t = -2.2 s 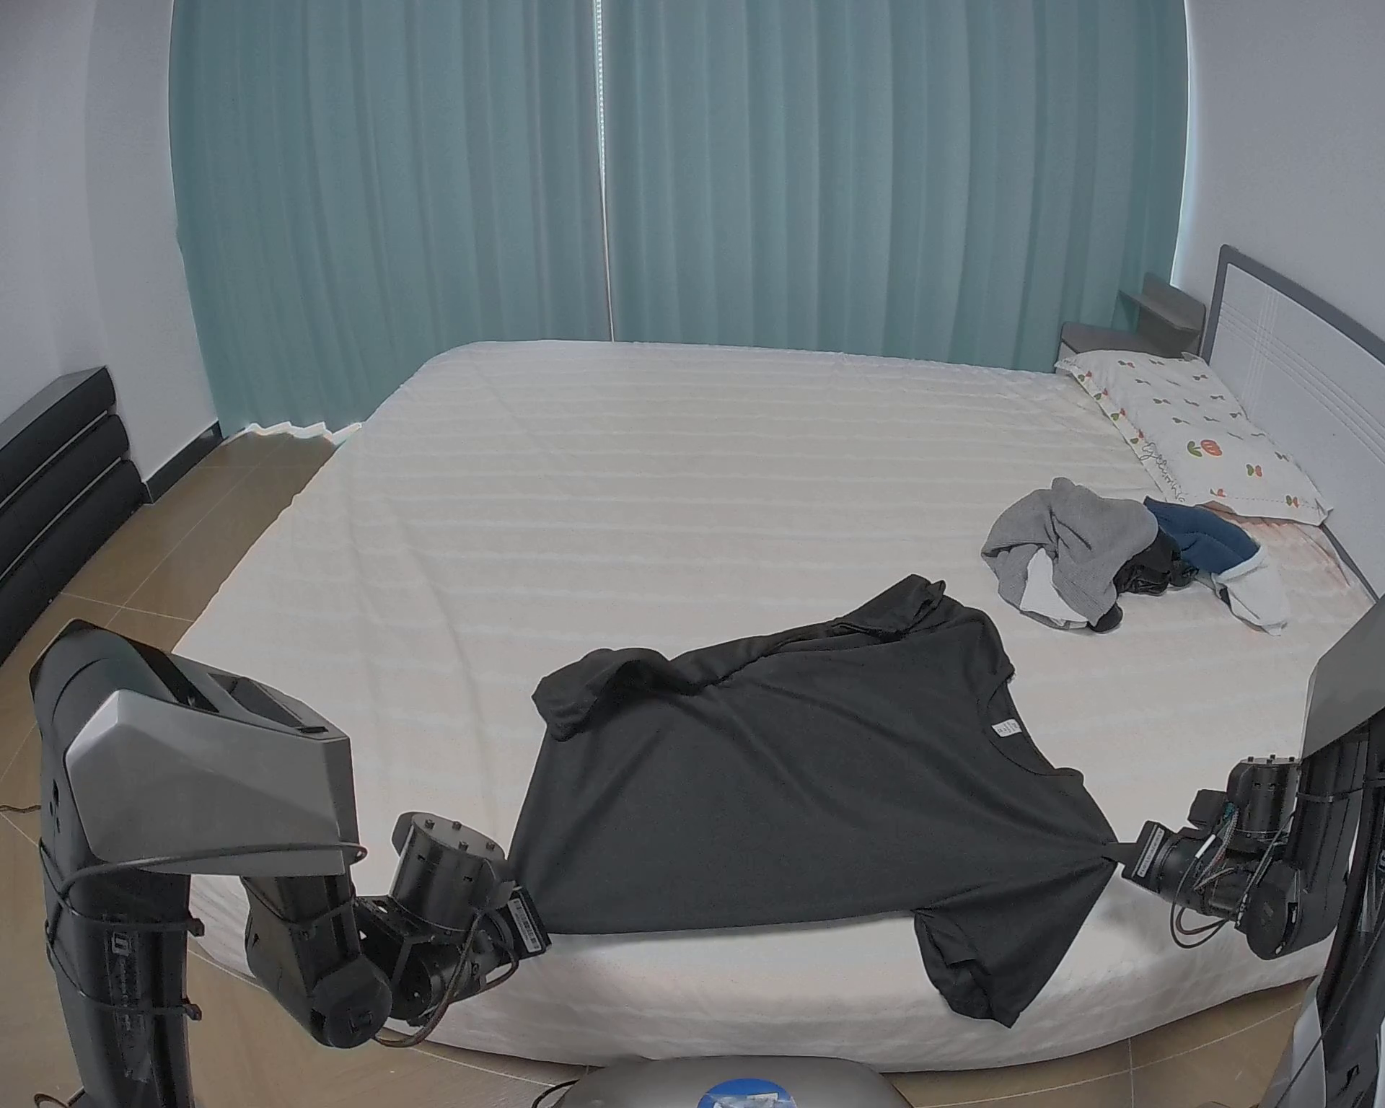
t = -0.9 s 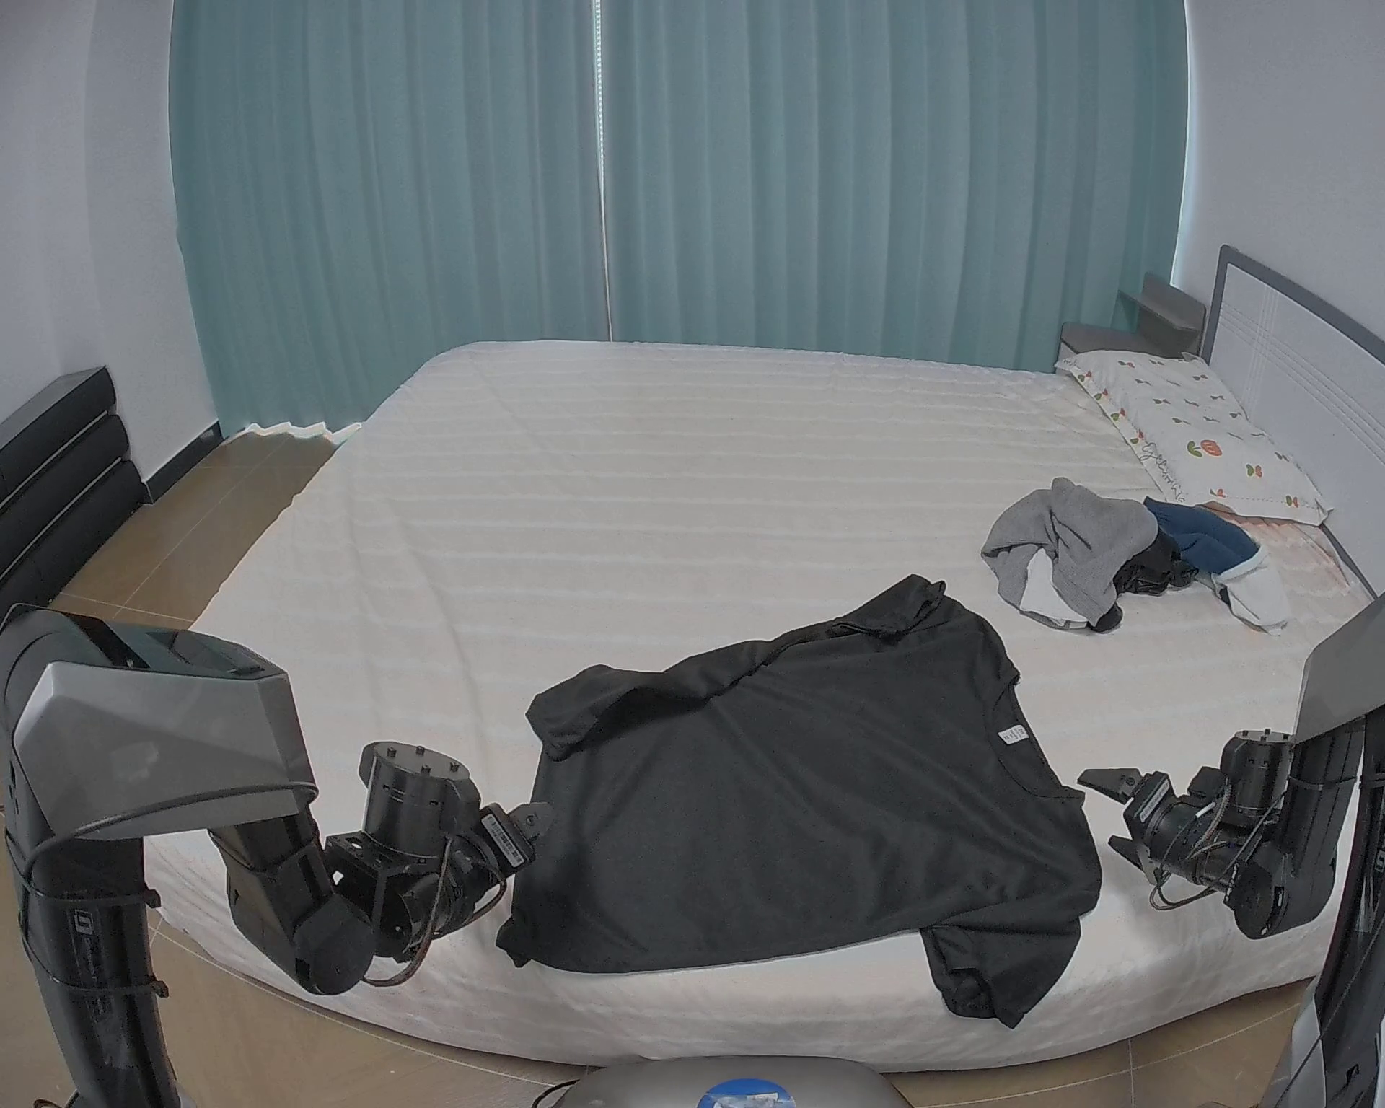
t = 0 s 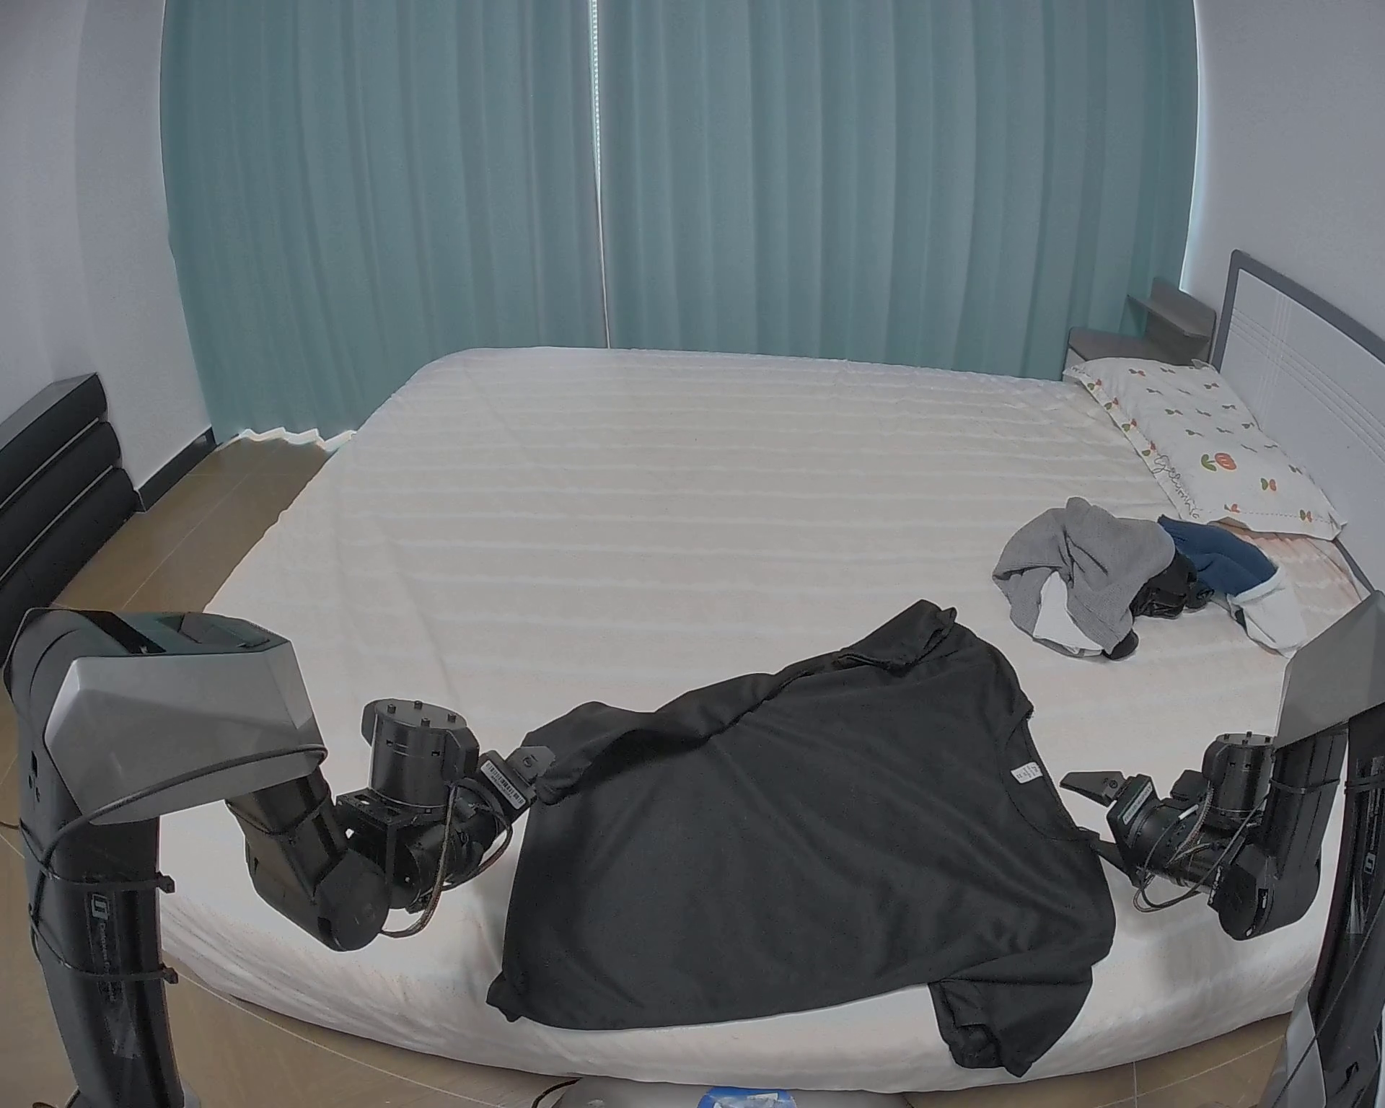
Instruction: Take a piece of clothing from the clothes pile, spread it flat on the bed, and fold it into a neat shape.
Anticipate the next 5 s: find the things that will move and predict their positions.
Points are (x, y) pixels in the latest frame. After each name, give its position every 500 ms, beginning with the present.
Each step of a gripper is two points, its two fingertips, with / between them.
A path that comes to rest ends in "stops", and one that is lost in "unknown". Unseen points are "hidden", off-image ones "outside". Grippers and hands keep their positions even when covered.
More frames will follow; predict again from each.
black t-shirt: (822, 844) (822, 844) (822, 844) (815, 841) (804, 835) (801, 835) (801, 835) (801, 835) (800, 832) (794, 823) (792, 822)
robot's left gripper: (480, 822)/(546, 758) (505, 754)/(571, 693) (500, 768)/(571, 720) (541, 730)/(544, 727) (488, 609)/(491, 606) (481, 637)/(492, 625) (470, 703)/(525, 648) (489, 702)/(537, 659) (490, 632)/(492, 629) (478, 600)/(481, 597) (473, 602)/(482, 591)

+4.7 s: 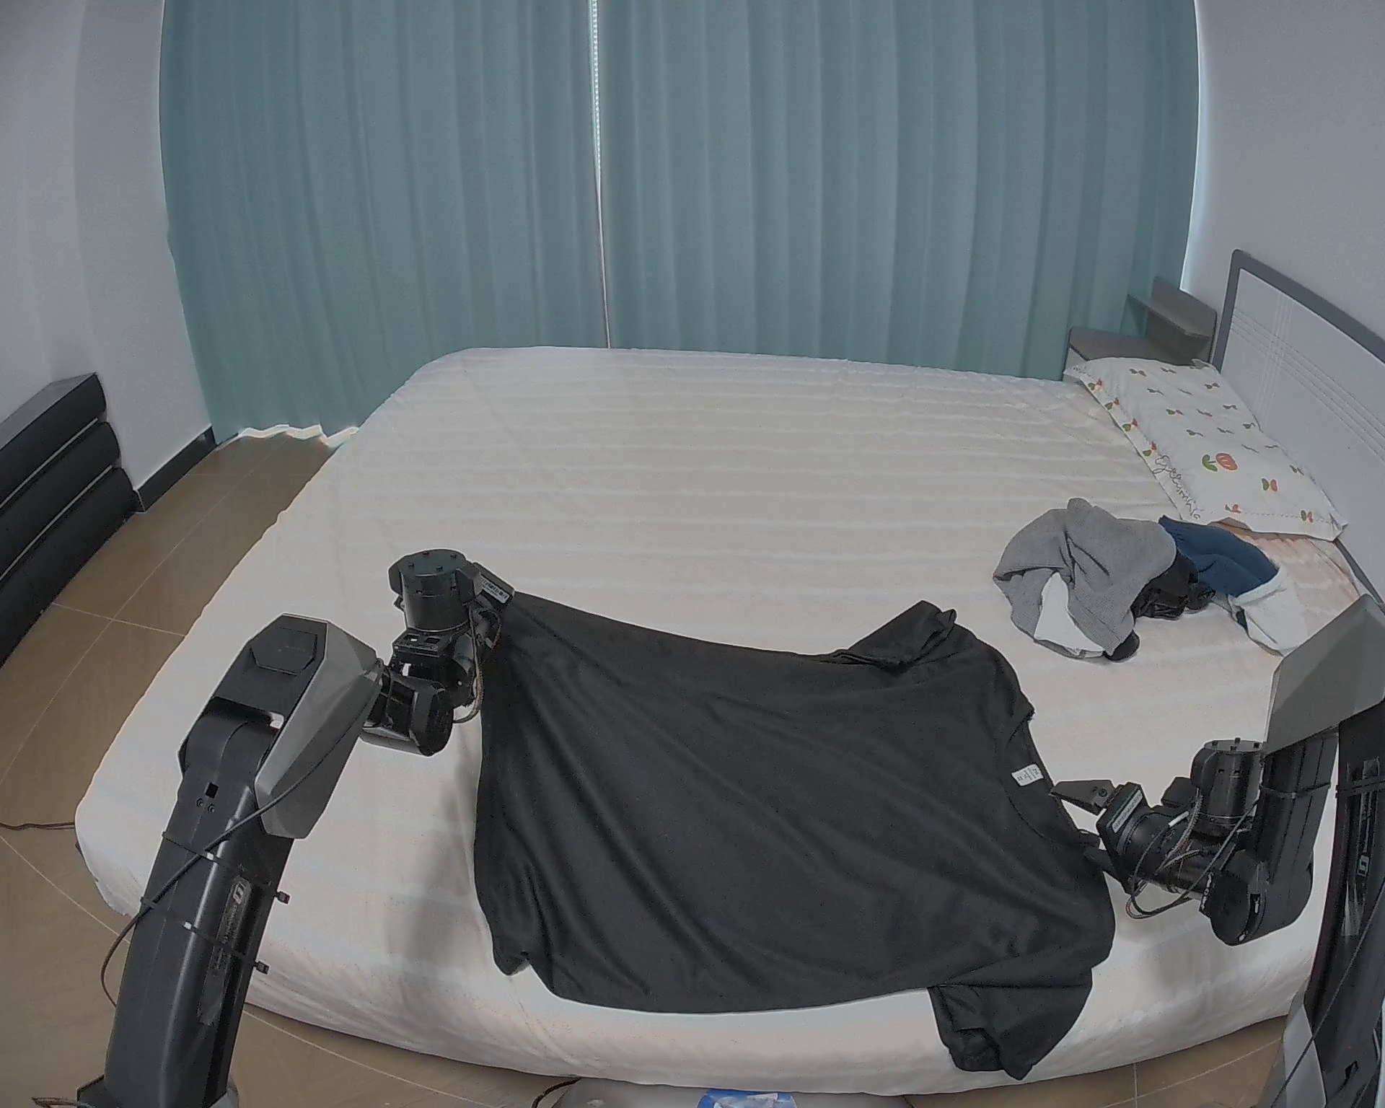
robot's left gripper: (475, 587)/(477, 584) (458, 628)/(498, 576) (437, 681)/(486, 620) (427, 755)/(482, 690) (458, 870)/(523, 805) (501, 922)/(577, 862) (515, 931)/(601, 880) (528, 927)/(617, 882) (535, 923)/(624, 878) (456, 907)/(545, 867) (438, 916)/(529, 879)

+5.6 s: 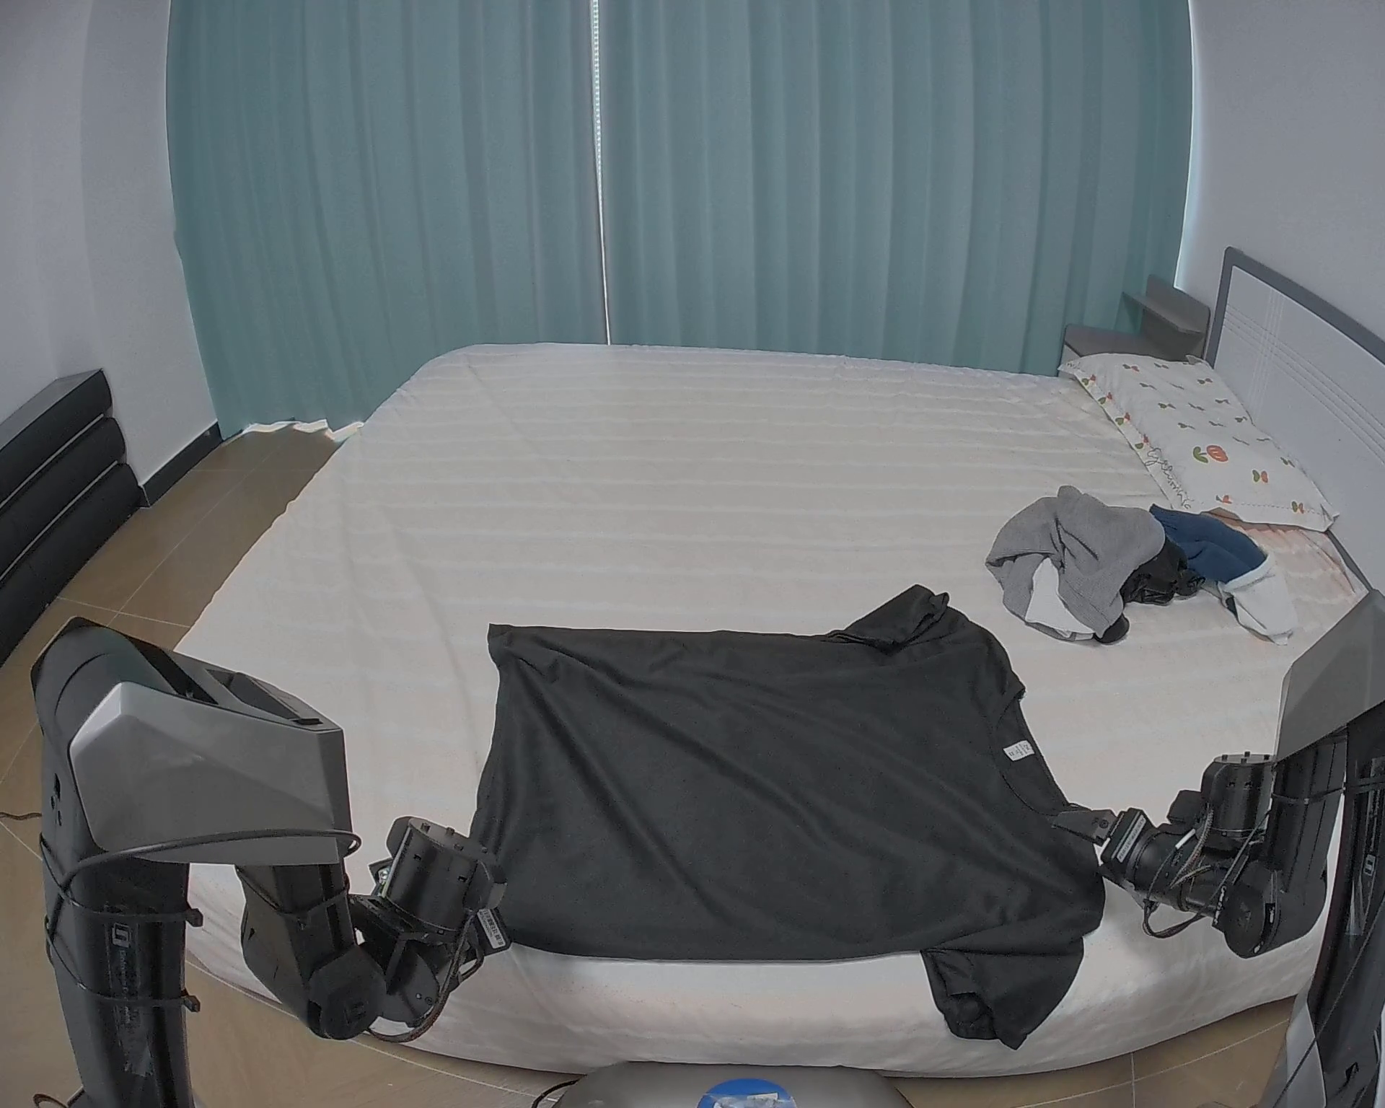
robot's left gripper: (455, 913)/(460, 911) (435, 918)/(440, 917) (437, 910)/(442, 909) (435, 908)/(440, 906) (436, 913)/(440, 911) (434, 917)/(439, 915) (434, 917)/(438, 916) (433, 918)/(438, 917) (426, 925)/(431, 924) (412, 935)/(417, 934) (415, 920)/(439, 915)
robot's right gripper: (1063, 810)/(1105, 859) (1057, 852)/(1107, 888) (1079, 845)/(1082, 846) (1049, 797)/(1052, 799) (1040, 787)/(1089, 822) (1034, 878)/(1086, 898) (1014, 915)/(1073, 927) (1062, 940)/(1065, 940) (1076, 1008)/(1079, 1007) (1084, 1022)/(1088, 1021) (1053, 971)/(1122, 965)

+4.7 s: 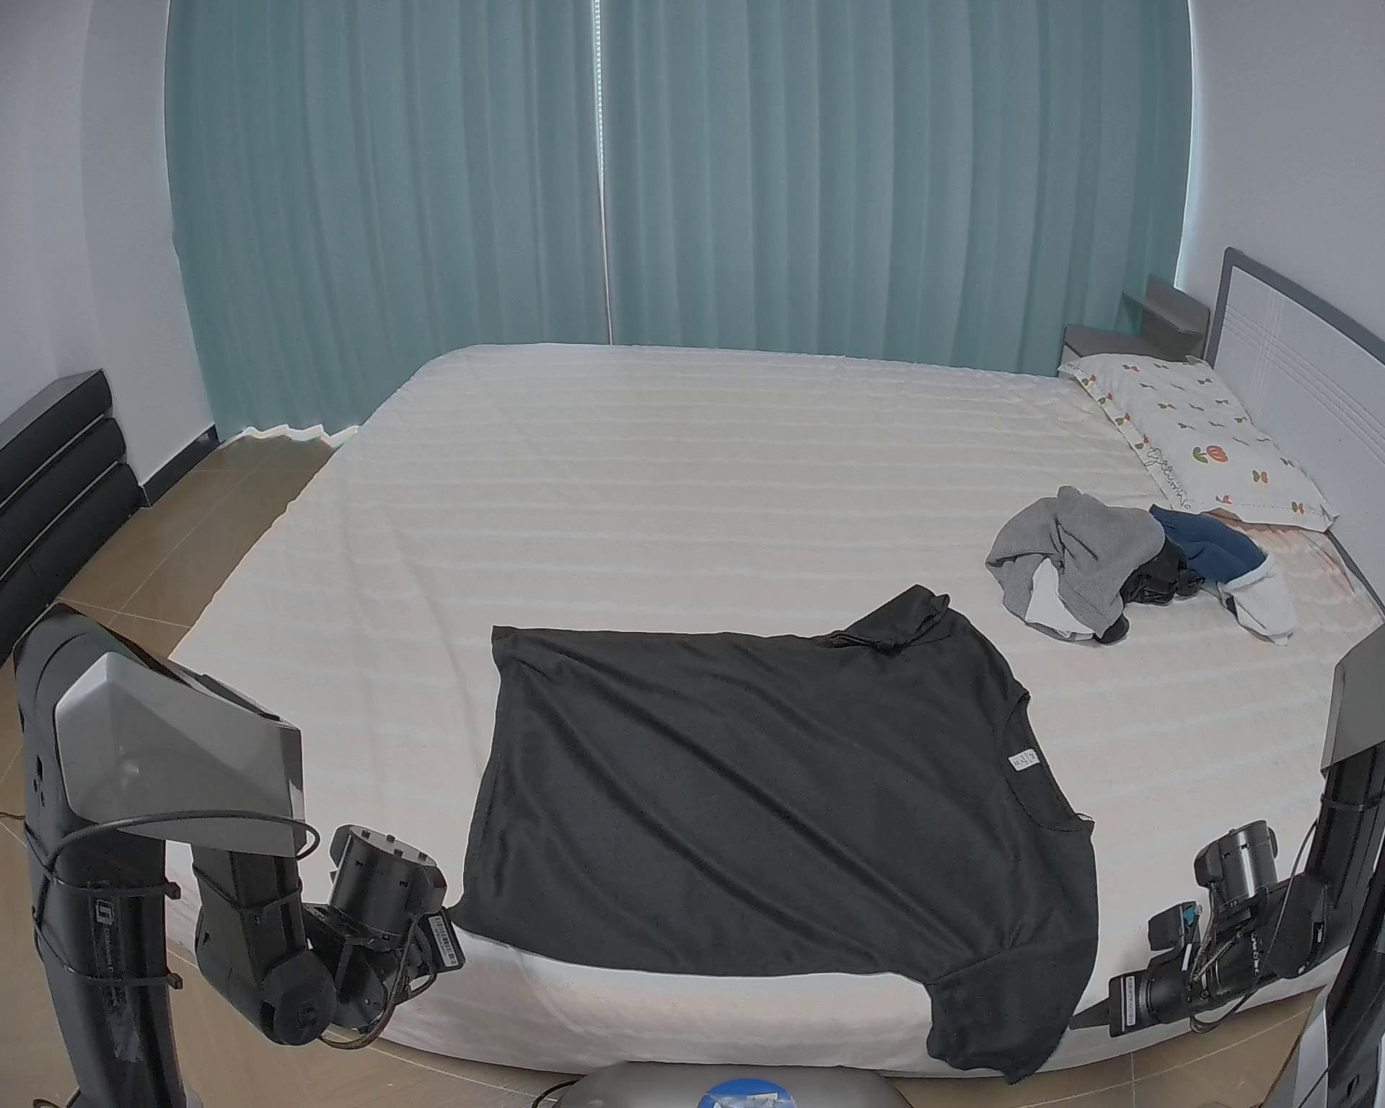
black t-shirt: (786, 805) (786, 805) (786, 805) (782, 808) (775, 811) (774, 819) (773, 827) (773, 834) stops
robot's left gripper: (411, 928)/(416, 927) (398, 923)/(482, 897) (430, 919)/(513, 883) (443, 931)/(448, 930) (416, 952)/(421, 951) (377, 950)/(465, 935) (397, 897)/(480, 856) (417, 876)/(485, 819) (423, 869)/(485, 809) (420, 859)/(476, 795) (420, 861)/(476, 797)
robot's right gripper: (1077, 1016)/(1094, 1012) (1057, 922)/(1118, 933) (1051, 892)/(1103, 919) (1053, 895)/(1104, 924) (1054, 892)/(1106, 922) (1063, 863)/(1112, 896) (1029, 728)/(1082, 770) (925, 617)/(982, 669) (862, 609)/(921, 663) (843, 640)/(901, 689) (841, 603)/(894, 644)

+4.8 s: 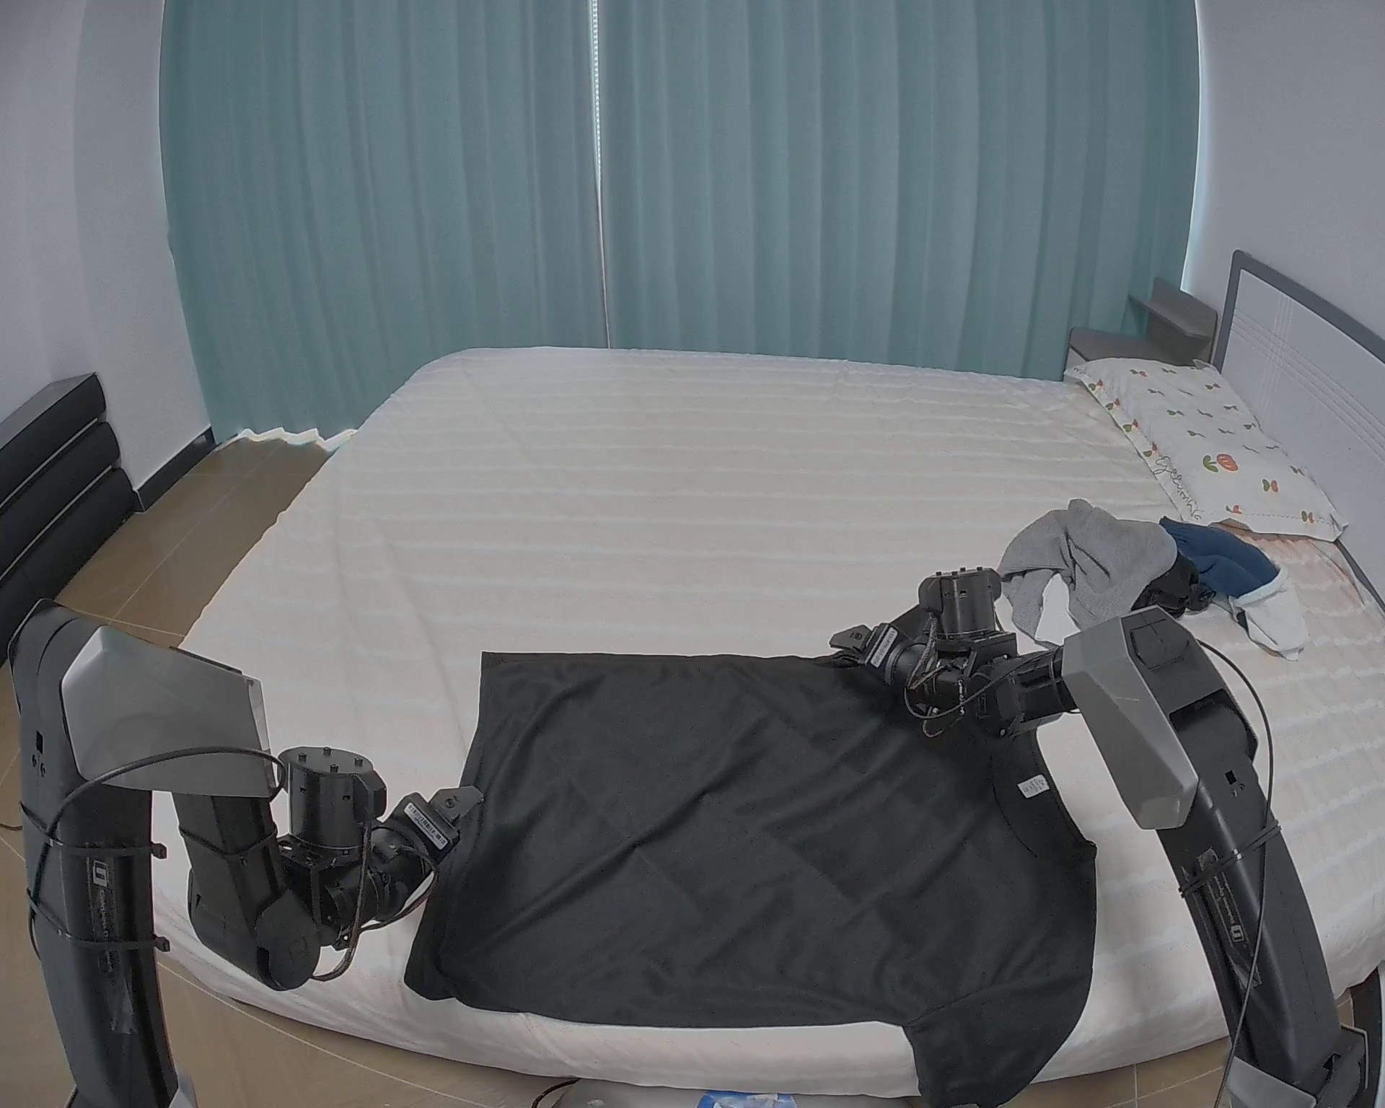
robot's left gripper: (419, 861)/(475, 797) (420, 861)/(476, 797) (414, 848)/(464, 778) (388, 795)/(434, 722) (424, 702)/(474, 632) (453, 720)/(507, 659) (453, 728)/(507, 668) (453, 730)/(508, 671) (450, 731)/(505, 671) stops
robot's right gripper: (840, 632)/(896, 678) (840, 567)/(894, 600) (878, 560)/(934, 593) (950, 574)/(1002, 611) (964, 603)/(1015, 639) (959, 621)/(1010, 657) (983, 649)/(991, 654) (1007, 682)/(1011, 684) (1040, 701)/(1043, 702) (1011, 650)/(1066, 675) (931, 629)/(982, 677)

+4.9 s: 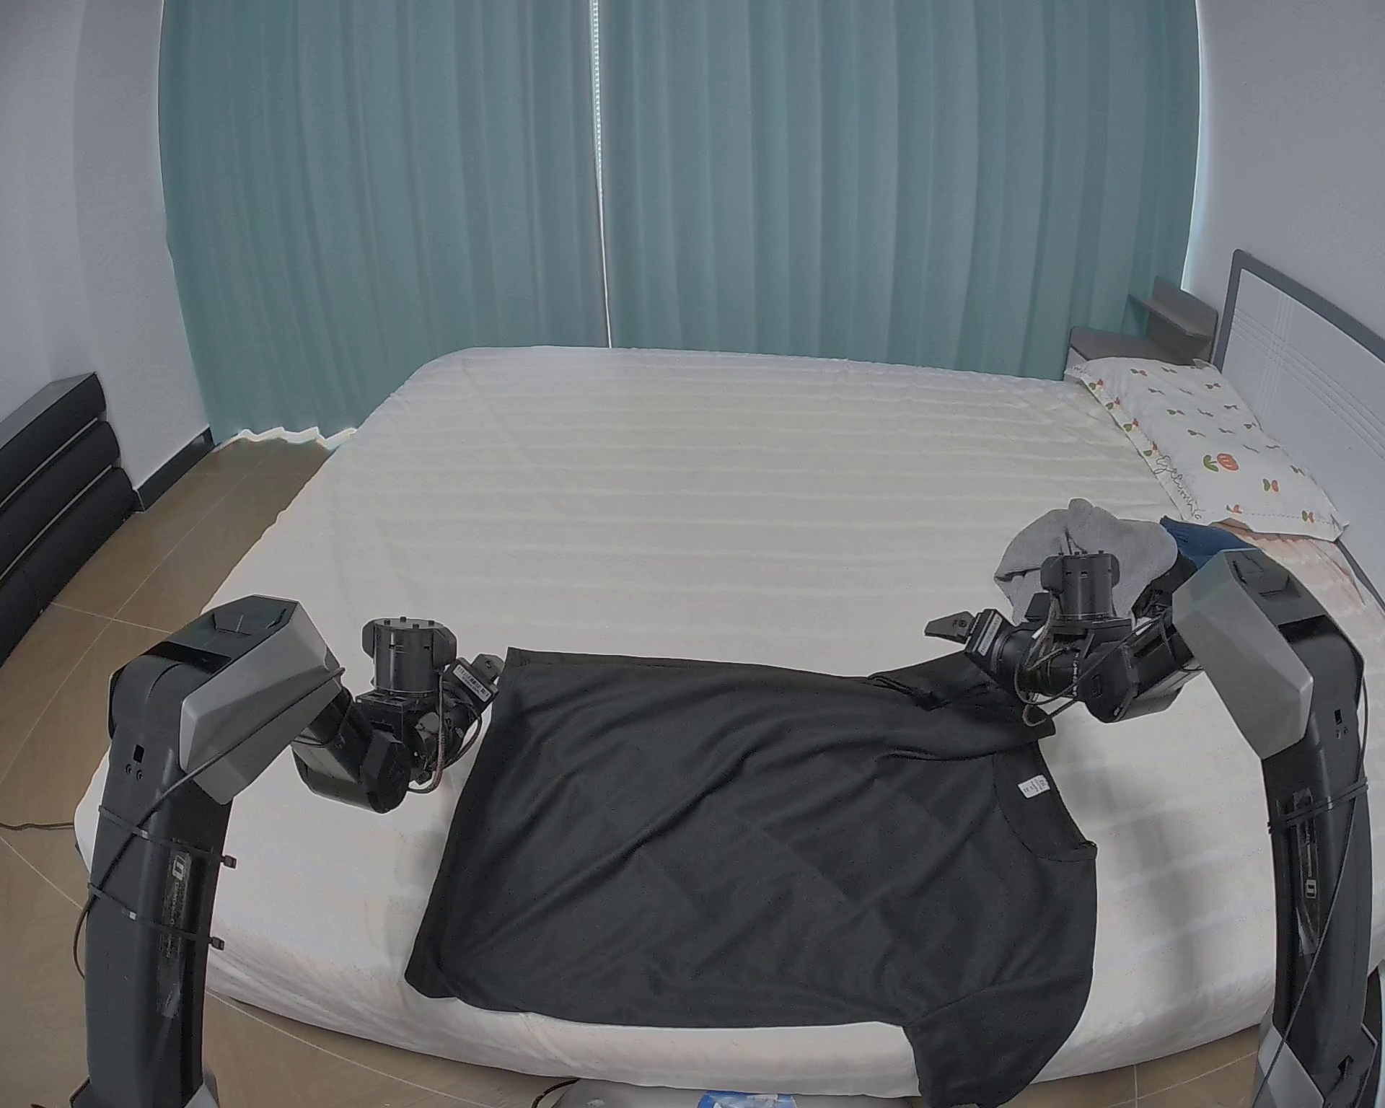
robot's right gripper: (940, 620)/(992, 665) (923, 641)/(973, 691) (925, 591)/(970, 645) (913, 570)/(956, 617) (930, 595)/(977, 642) (912, 632)/(965, 677) (899, 609)/(948, 655) (902, 550)/(942, 596) (941, 576)/(984, 622) (969, 604)/(1015, 644) (976, 638)/(1002, 656)

